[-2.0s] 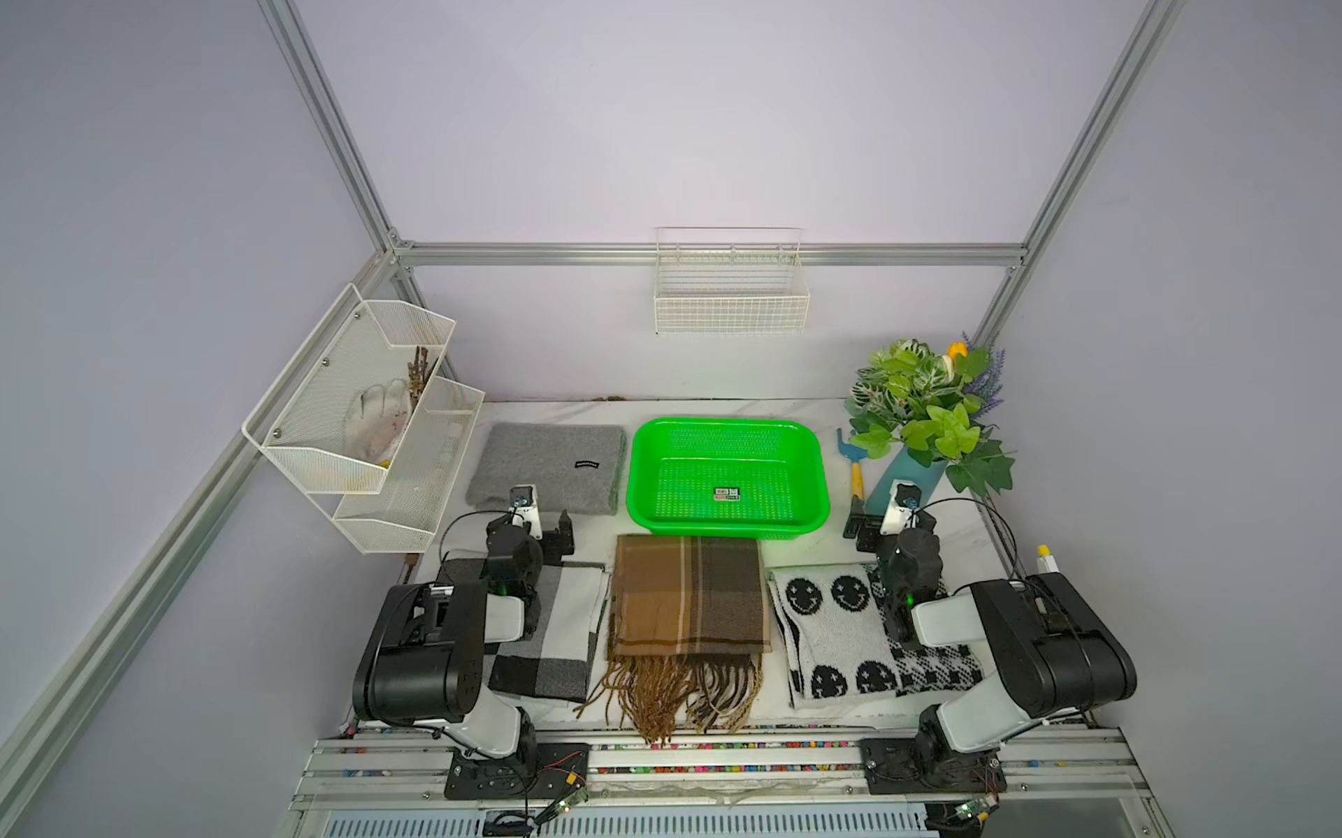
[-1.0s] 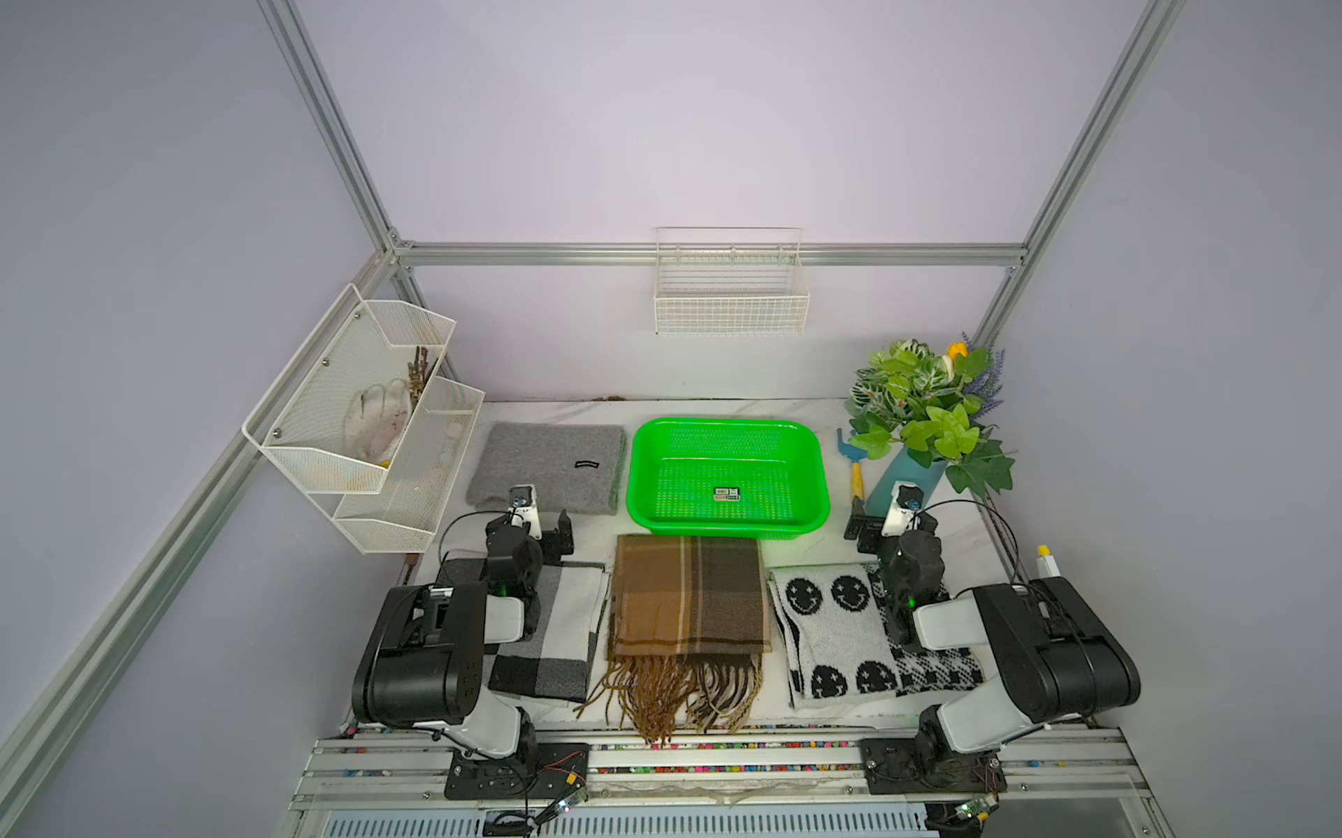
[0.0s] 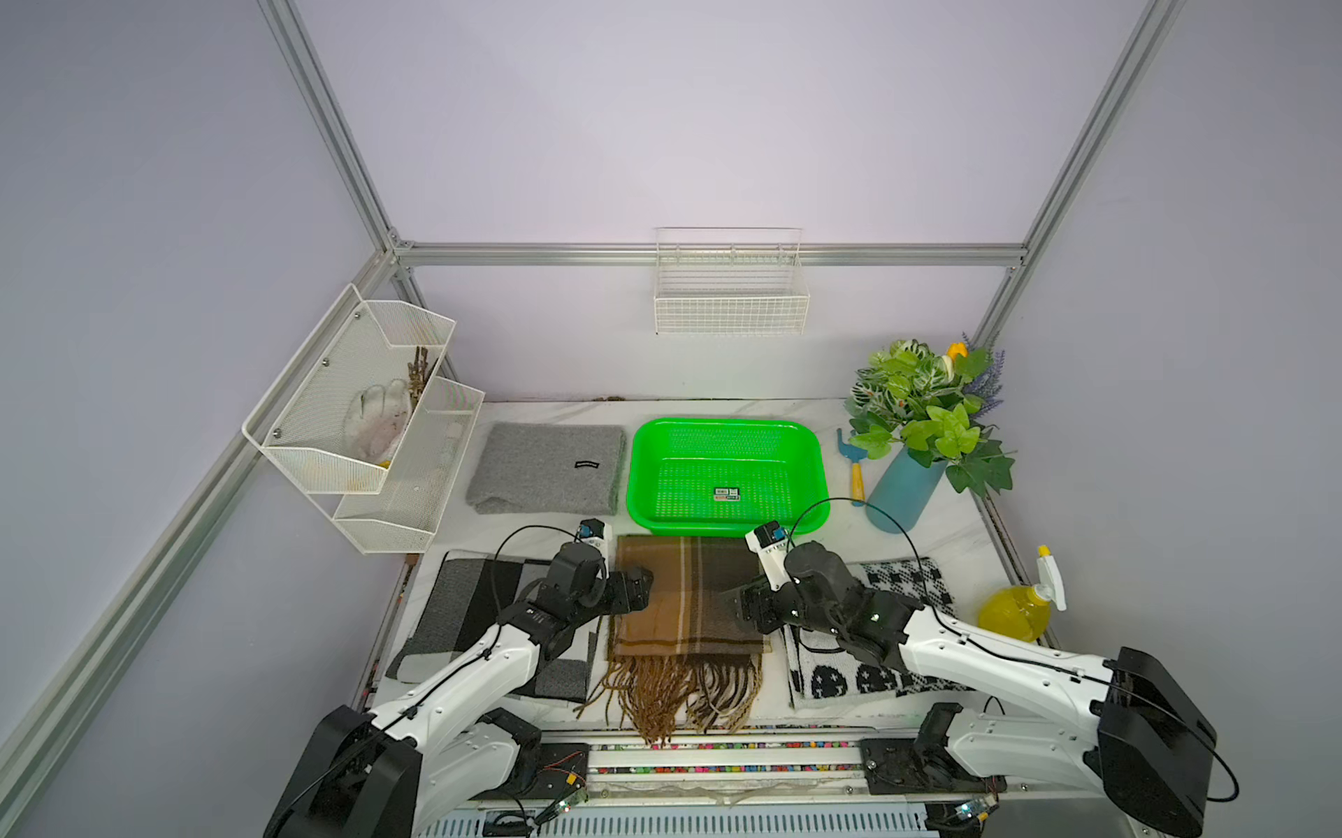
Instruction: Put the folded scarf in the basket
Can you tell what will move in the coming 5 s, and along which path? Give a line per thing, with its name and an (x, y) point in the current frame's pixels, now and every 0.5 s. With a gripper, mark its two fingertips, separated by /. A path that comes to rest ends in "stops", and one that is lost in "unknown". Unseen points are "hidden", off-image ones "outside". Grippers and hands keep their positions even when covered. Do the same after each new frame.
brown plaid fringed scarf: (686, 620) (686, 620) (686, 620) (686, 621) (684, 625) (691, 613) (704, 551) (706, 534) (719, 467) stops
robot's left gripper: (611, 580)/(651, 576) (604, 601)/(650, 593) (614, 588)/(657, 581) (632, 590)/(663, 585) (653, 593)/(657, 593) (671, 576)/(674, 576) (688, 496)/(692, 496) (691, 491)/(695, 490) (699, 441)/(703, 440) (702, 439)/(705, 438) (696, 457)/(699, 456)
robot's right gripper: (721, 597)/(753, 582) (734, 608)/(774, 596) (731, 599)/(771, 593) (714, 602)/(743, 597) (713, 609)/(715, 608) (719, 587)/(721, 587) (733, 515)/(735, 514) (730, 520)/(733, 519) (739, 461)/(742, 461) (732, 459)/(735, 458) (737, 477)/(740, 476)

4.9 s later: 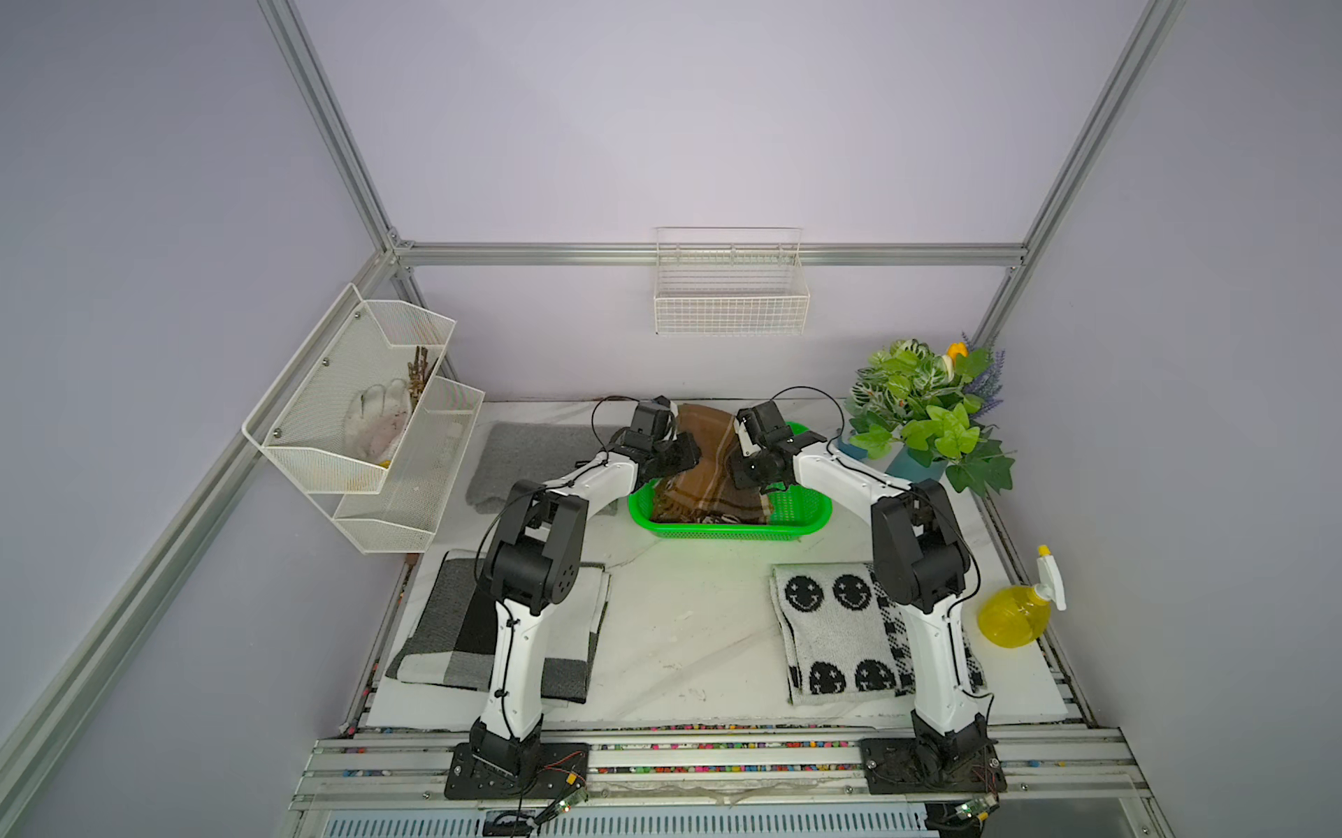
robot's left gripper: (697, 453)/(700, 452) (689, 470)/(692, 469) (678, 485)/(693, 482) (667, 471)/(690, 466) (661, 453)/(684, 449) (685, 454)/(704, 452) (676, 473)/(693, 470) (711, 495)/(733, 497) (755, 615)/(783, 624) (774, 620)/(806, 627) (768, 608)/(801, 614)
robot's right gripper: (737, 475)/(740, 474) (739, 482)/(742, 482) (737, 488)/(746, 486) (741, 472)/(757, 469) (747, 469)/(766, 464) (739, 462)/(752, 459) (730, 490)/(737, 488) (778, 504)/(795, 500) (805, 559)/(825, 556) stops

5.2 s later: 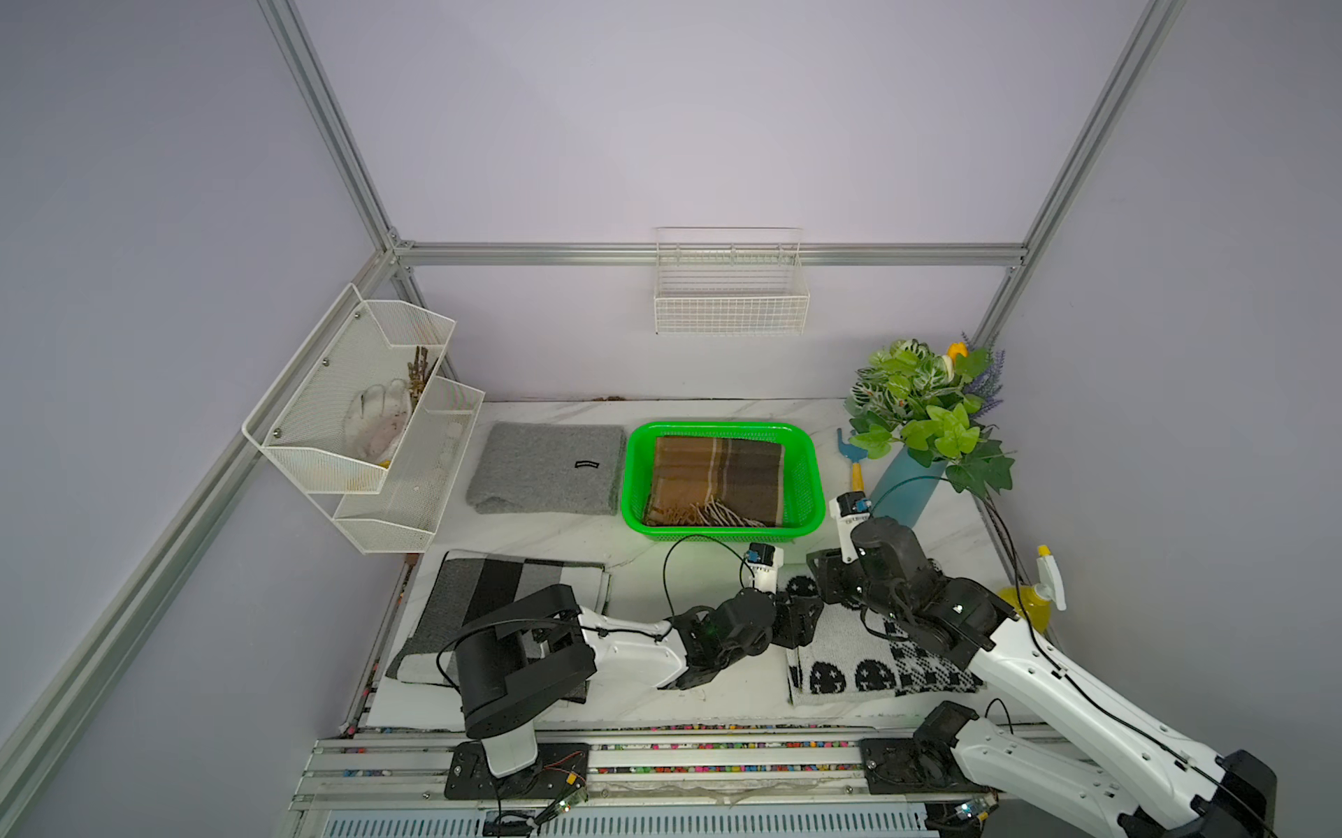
smiley and houndstooth scarf: (872, 628) (872, 628) (872, 628) (815, 620) (745, 612) (732, 612) (724, 610) stops
robot's left gripper: (787, 596)/(821, 603) (766, 610)/(800, 617) (786, 613)/(815, 617) (783, 619)/(786, 619) (675, 601)/(677, 600) (663, 607)/(665, 607) (650, 602)/(653, 601) (648, 602)/(651, 601) (645, 602)/(650, 601) (645, 601)/(655, 600) (640, 605)/(663, 601)
robot's right gripper: (808, 558)/(827, 555) (810, 556)/(828, 553) (811, 552)/(829, 549) (809, 553)/(827, 550) (786, 568)/(807, 563) (787, 584)/(810, 582) (785, 593)/(811, 592) (785, 593)/(811, 593) (766, 598)/(792, 599) (751, 599)/(773, 600) (756, 606)/(764, 607)

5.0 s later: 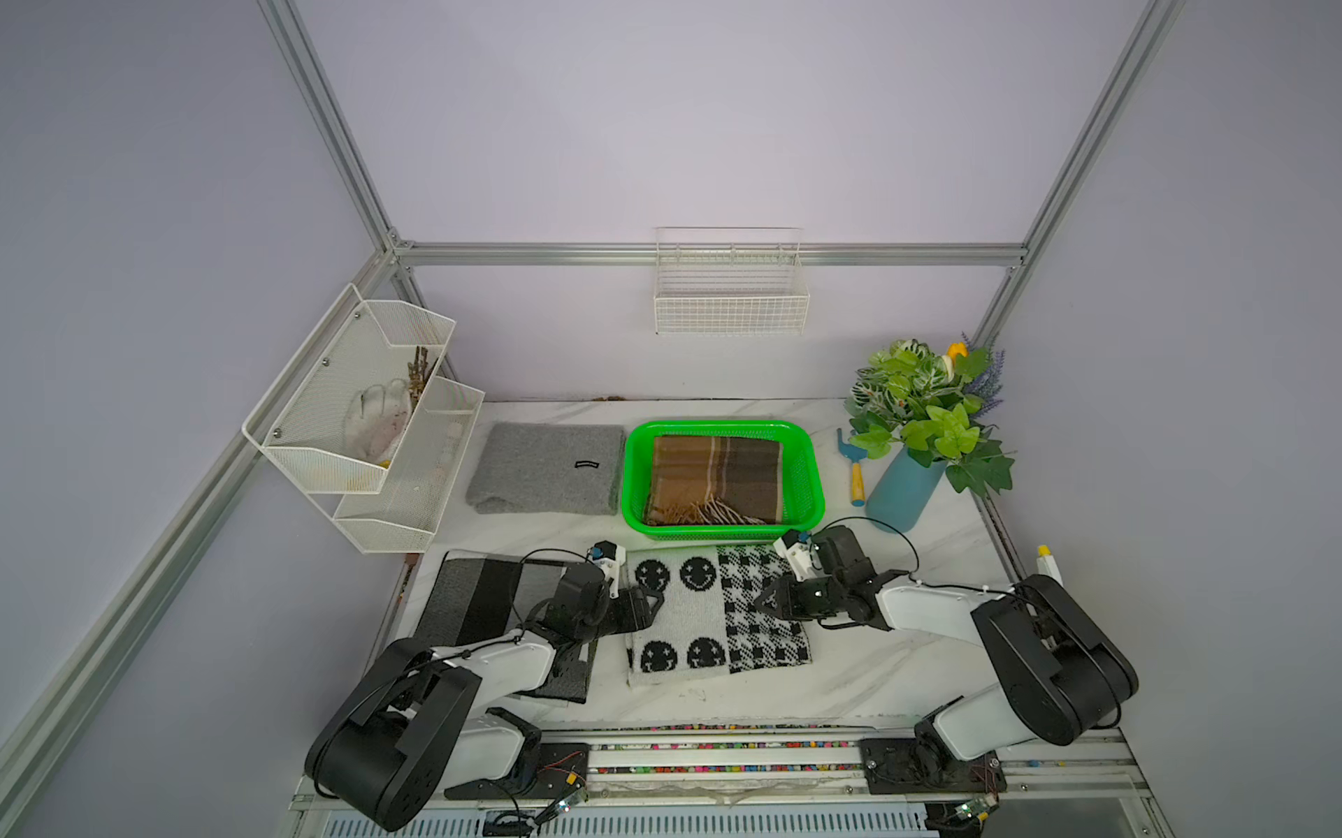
smiley and houndstooth scarf: (717, 610) (717, 610) (714, 566) (712, 504) (713, 451) (718, 460) (719, 467) (718, 474) stops
robot's left gripper: (640, 605)/(663, 601) (661, 602)/(662, 602) (662, 583)/(665, 583) (675, 470)/(678, 470) (668, 426)/(671, 425) (674, 443)/(677, 442) (677, 458)/(680, 457) (669, 469)/(678, 468) (655, 469)/(677, 467) (644, 443)/(669, 442) (680, 418)/(701, 417)
robot's right gripper: (756, 606)/(764, 607) (757, 607)/(762, 607) (759, 584)/(764, 583) (742, 480)/(747, 479) (738, 437)/(743, 437) (757, 457)/(762, 457) (758, 470)/(763, 469) (757, 478)/(772, 475) (764, 476)/(790, 469) (736, 438)/(757, 432) (732, 441)/(745, 438)

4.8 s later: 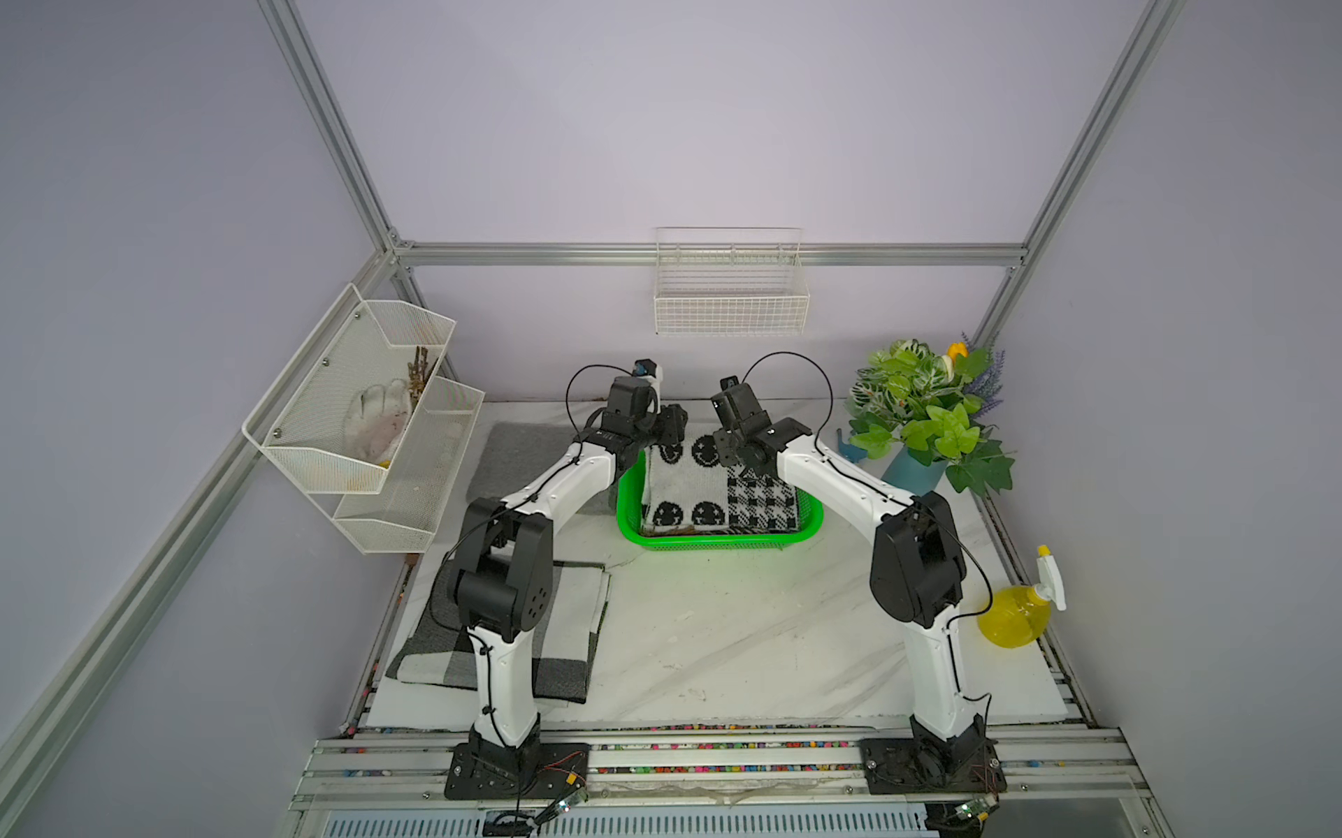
black and grey checked scarf: (505, 624) (505, 624) (505, 624) (505, 624) (505, 624) (505, 624) (505, 624) (539, 614) (640, 609) (681, 609) (681, 610)
robot's left gripper: (665, 416)/(688, 415) (677, 450)/(696, 449) (677, 440)/(698, 440) (604, 431)/(631, 427) (570, 549)/(595, 542) (582, 604)/(611, 601) (579, 618)/(606, 616) (607, 616)/(609, 617) (739, 599)/(749, 600) (750, 607)/(776, 612) (631, 571)/(661, 567)
robot's right gripper: (732, 438)/(746, 434) (736, 471)/(748, 468) (735, 469)/(749, 466) (715, 453)/(734, 448) (685, 550)/(703, 540) (682, 562)/(700, 550) (694, 554)/(712, 541) (714, 538)/(733, 525) (755, 541)/(776, 531) (782, 545)/(806, 538) (765, 583)/(790, 580)

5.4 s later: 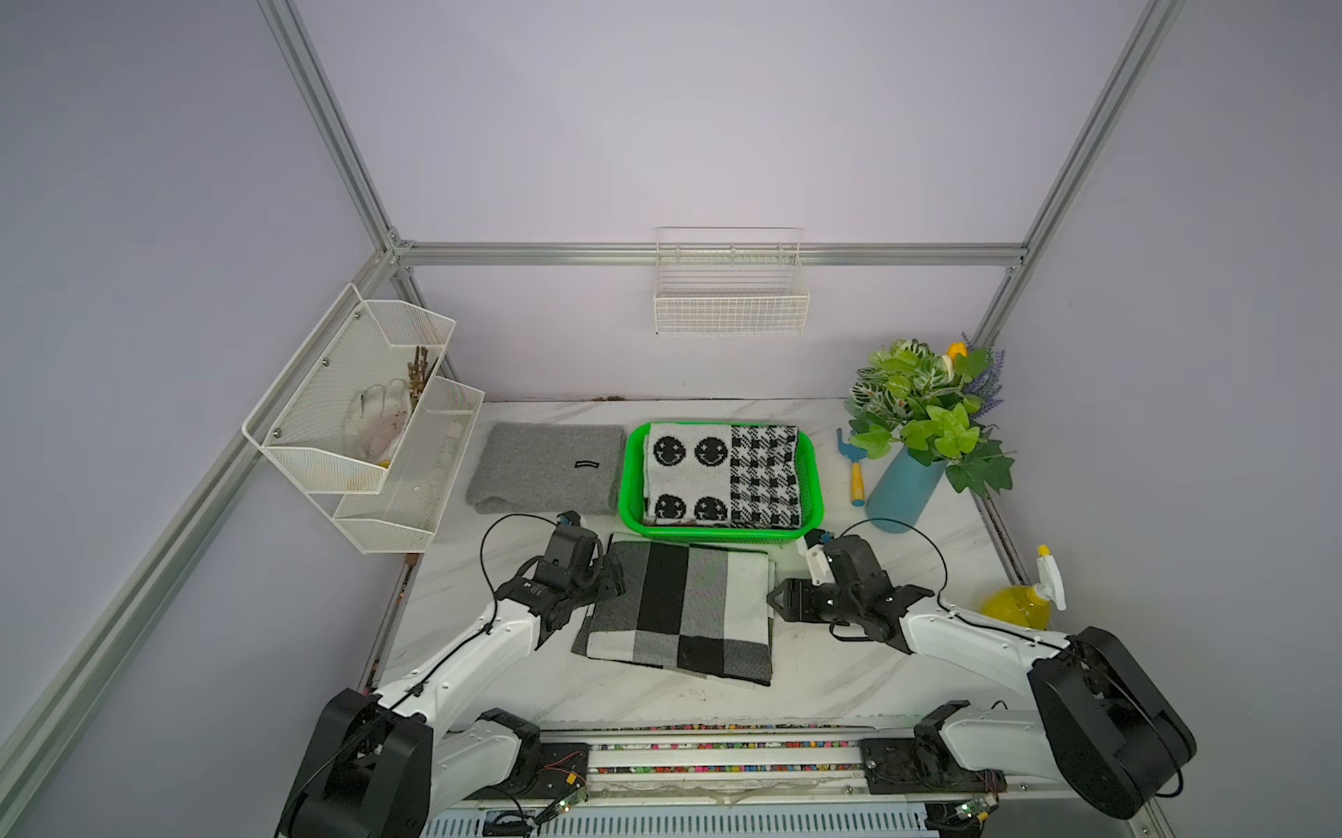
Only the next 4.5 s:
black and grey checked scarf: (681, 610) (681, 610) (681, 610) (682, 611) (686, 620) (692, 549) (707, 480) (717, 461) stops
robot's left gripper: (588, 580)/(621, 570) (582, 584)/(611, 572) (609, 578)/(632, 568) (629, 582)/(645, 576) (643, 598)/(646, 597) (657, 533)/(660, 532) (682, 438)/(684, 437) (684, 437)/(687, 436) (680, 453)/(683, 453) (678, 462)/(681, 461)
robot's right gripper: (768, 600)/(792, 601) (759, 602)/(782, 602) (747, 602)/(767, 602) (733, 606)/(747, 605) (735, 617)/(737, 616) (735, 547)/(737, 546) (738, 441)/(741, 441) (754, 445)/(757, 445) (762, 460)/(765, 460) (768, 474)/(772, 473)

